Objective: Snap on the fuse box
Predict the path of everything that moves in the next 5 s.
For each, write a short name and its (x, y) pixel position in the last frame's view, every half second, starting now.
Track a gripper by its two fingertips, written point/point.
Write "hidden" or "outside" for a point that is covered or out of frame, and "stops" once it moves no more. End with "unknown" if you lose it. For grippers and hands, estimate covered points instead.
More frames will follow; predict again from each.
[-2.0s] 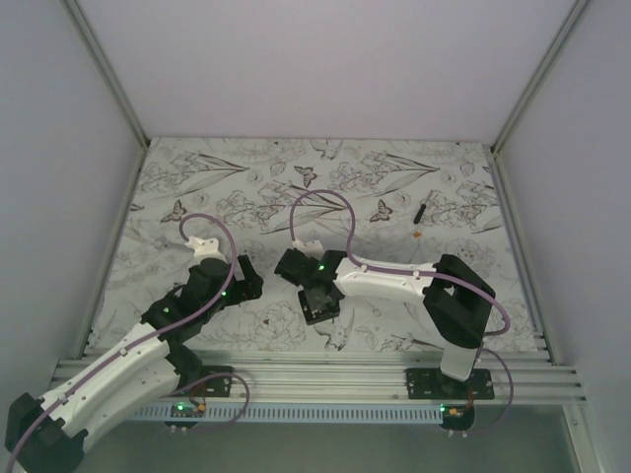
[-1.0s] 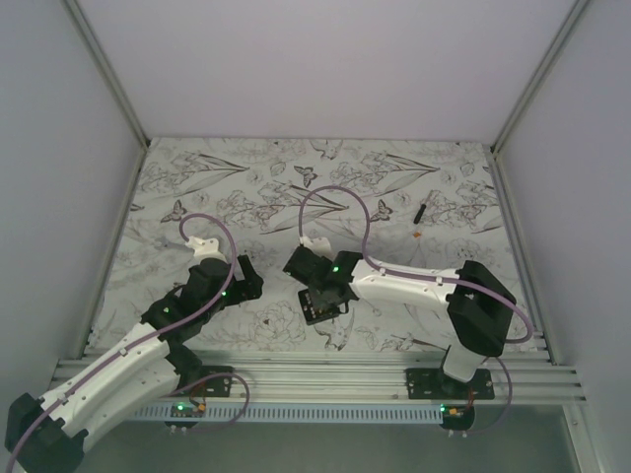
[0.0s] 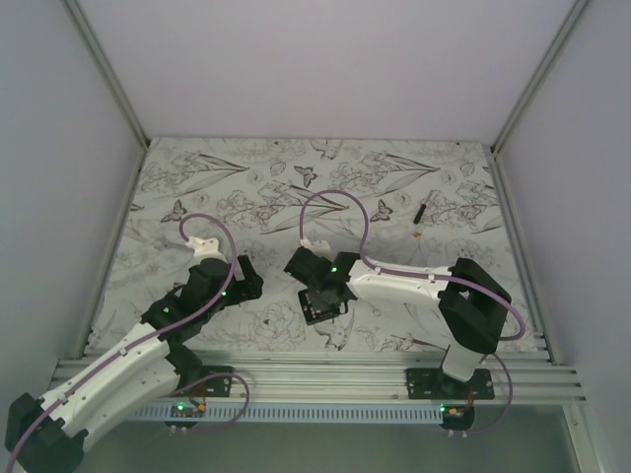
robot's right gripper: (323, 306)/(324, 306) (324, 306)/(324, 306) (323, 306)/(323, 306) (321, 305)/(321, 305) (322, 305)/(322, 305) (323, 304)/(323, 304) (326, 300)/(326, 300) (328, 300)/(328, 300) (327, 298)/(327, 298) (331, 299)/(337, 296) (331, 293)/(337, 291)

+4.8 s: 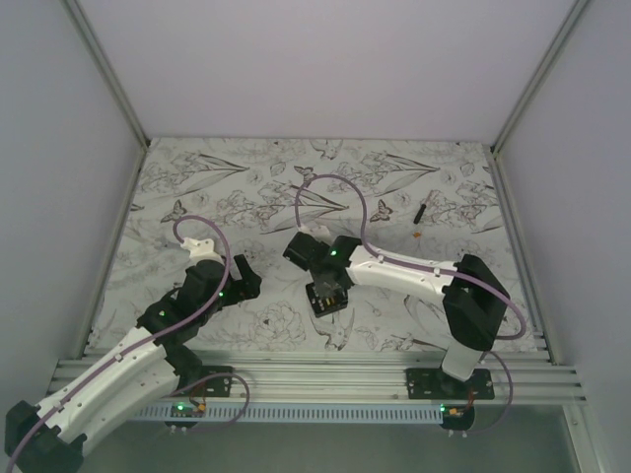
robot's right gripper: (328, 292)/(337, 289) (334, 297)/(337, 296) (334, 297)/(334, 297) (334, 298)/(334, 298) (349, 271)/(353, 270) (414, 235)/(421, 236) (417, 237)/(422, 237) (404, 236)/(412, 236) (410, 228)/(421, 229) (408, 230)/(420, 231) (408, 235)/(418, 236)

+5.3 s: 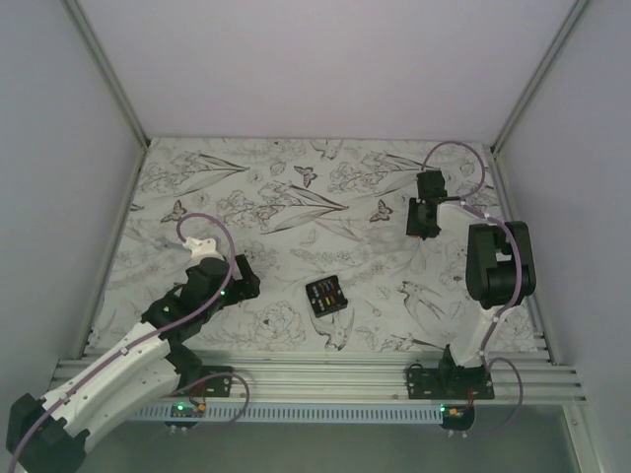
robot's left gripper: (224, 286)/(257, 278) (224, 286)/(257, 278) (225, 286)/(258, 278) (235, 283)/(266, 275) stops
robot's right gripper: (411, 235)/(421, 236) (412, 236)/(419, 237) (411, 237)/(415, 238) (400, 227)/(408, 227) (406, 240)/(416, 241) (404, 241)/(413, 243) (406, 240)/(414, 242) (408, 241)/(414, 243) (403, 278)/(409, 279) (387, 292)/(395, 291) (383, 291)/(396, 292)

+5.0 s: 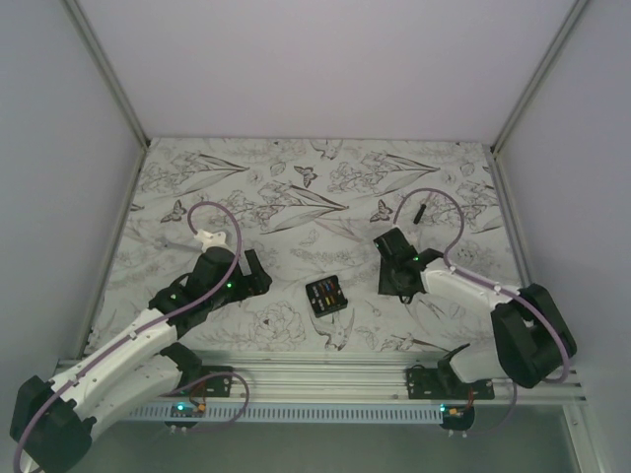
robot's left gripper: (238, 285)/(269, 278) (238, 286)/(270, 278) (238, 286)/(270, 278) (245, 288)/(276, 280) (268, 279)/(294, 270) (281, 274)/(304, 264) (277, 277)/(302, 267) stops
robot's right gripper: (383, 291)/(396, 292) (385, 293)/(397, 295) (386, 290)/(394, 292) (382, 291)/(387, 291) (355, 273)/(360, 271) (331, 269)/(335, 266) (354, 285)/(364, 282) (353, 287)/(363, 287) (352, 289)/(359, 289) (355, 288)/(360, 289) (357, 287)/(357, 287)

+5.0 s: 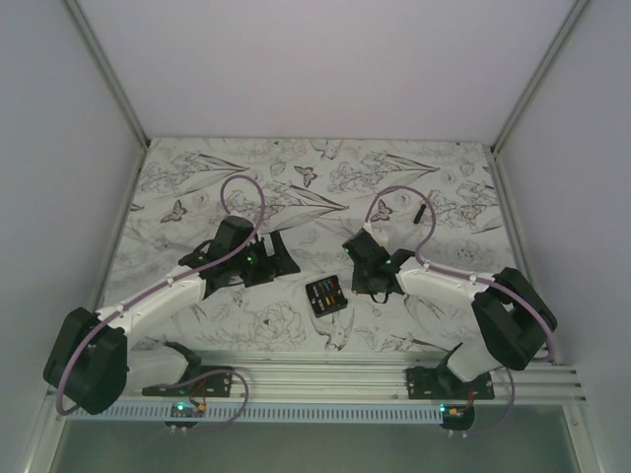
small orange fuse: (355, 293) (336, 266) (313, 250) (306, 253) (305, 255) (306, 258) (306, 258) (304, 260) (296, 273) (295, 278) (298, 282)
robot's left gripper: (273, 278)/(299, 269) (280, 268)/(301, 260) (291, 251)/(302, 250) (305, 255)/(307, 257) (306, 258)/(307, 259) (302, 256)/(304, 258) (303, 257)/(304, 257) (301, 258)/(302, 259) (291, 272)/(292, 272) (293, 275)/(294, 275) (296, 280)/(297, 280)
robot's right gripper: (358, 288)/(358, 288) (337, 261)/(337, 261) (315, 248)/(315, 248) (310, 251)/(310, 251) (308, 252)/(308, 252) (308, 256)/(308, 256) (308, 256)/(308, 256) (315, 259)/(317, 255) (350, 278)/(354, 278) (353, 298)/(356, 298) (336, 303)/(339, 302)

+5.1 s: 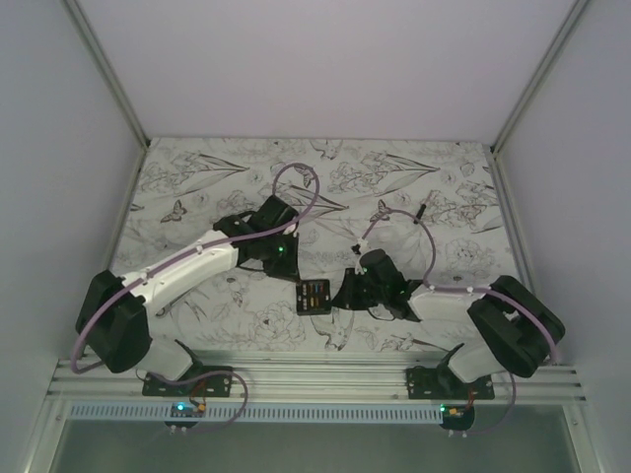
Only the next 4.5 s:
black fuse box: (314, 297) (299, 296) stops
small orange fuse: (299, 283) (293, 288) (293, 293) (295, 295) stops
robot's left gripper: (298, 280)/(299, 280) (294, 285)/(295, 285) (295, 296)/(297, 296) (302, 296)/(303, 296) (302, 297)/(303, 298) stops
robot's right gripper: (332, 303)/(335, 303) (312, 304)/(315, 304) (334, 286)/(349, 285) (355, 284)/(387, 286) (370, 275)/(402, 279) stops

